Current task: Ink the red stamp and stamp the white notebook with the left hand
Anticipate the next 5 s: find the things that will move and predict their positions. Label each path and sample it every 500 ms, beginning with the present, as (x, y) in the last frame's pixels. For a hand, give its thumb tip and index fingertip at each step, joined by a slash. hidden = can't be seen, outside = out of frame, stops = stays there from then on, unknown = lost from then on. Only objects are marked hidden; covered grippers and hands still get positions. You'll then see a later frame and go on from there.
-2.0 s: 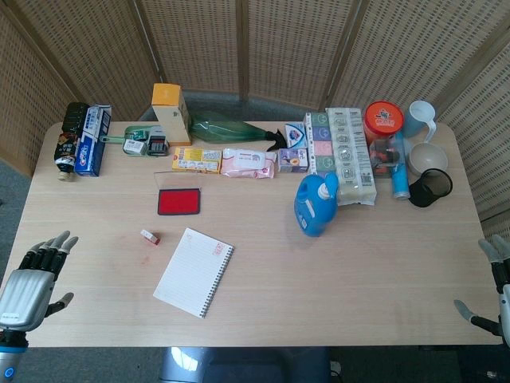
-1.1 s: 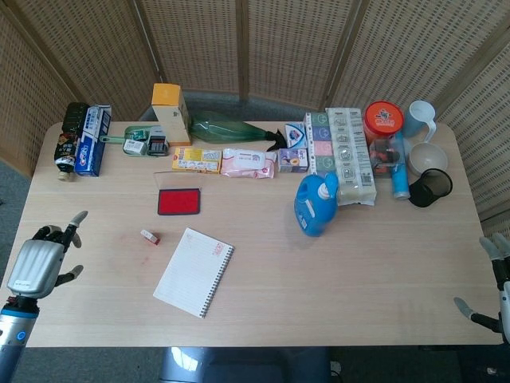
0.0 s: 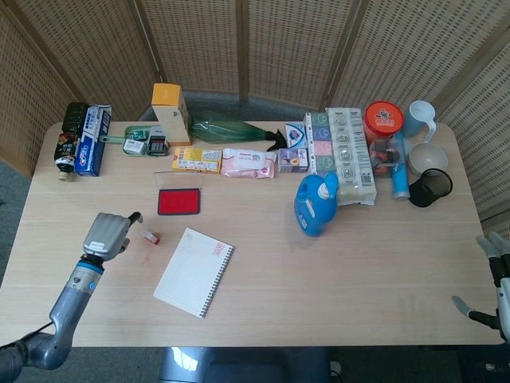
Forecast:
small red and white stamp: (150, 237) (150, 237) (150, 237) (150, 237) (151, 237) (150, 237) (150, 224) (156, 201) (168, 201) stops
left robot hand: (128, 240)/(141, 221) (139, 238)/(151, 224) (143, 238)/(154, 226) (145, 238)/(153, 228) (146, 237)/(151, 231) (146, 235)/(150, 231) (145, 222)/(149, 218) (149, 201)/(155, 196) (163, 201)/(169, 196) (167, 203)/(173, 199) (167, 202)/(173, 198)
right robot hand: (453, 297)/(477, 237) (453, 296)/(477, 236) (453, 295)/(477, 235) (453, 295)/(477, 235) (453, 295)/(476, 235) (452, 296)/(476, 235) (451, 296)/(474, 235) (452, 290)/(474, 232) (455, 285)/(479, 228) stops

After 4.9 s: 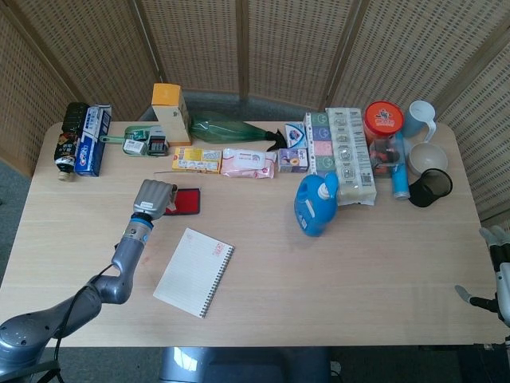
small red and white stamp: (171, 203) (173, 199) (186, 221) (193, 235) (194, 239) (194, 239) (194, 239) (190, 228) (160, 222) (143, 222) (145, 229)
left robot hand: (167, 203)/(173, 199) (168, 198)/(175, 194) (182, 220)/(188, 216) (188, 234)/(194, 230) (190, 237)/(195, 234) (190, 237)/(195, 234) (190, 236)/(196, 233) (186, 227)/(191, 223) (156, 221)/(161, 216) (138, 222)/(143, 216) (139, 229)/(143, 224)

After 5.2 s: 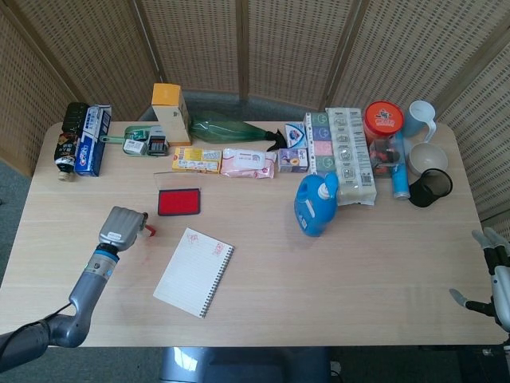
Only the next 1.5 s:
left robot hand: (139, 231)/(143, 226) (136, 229)/(141, 222) (131, 225)/(135, 217) (125, 223)/(127, 215)

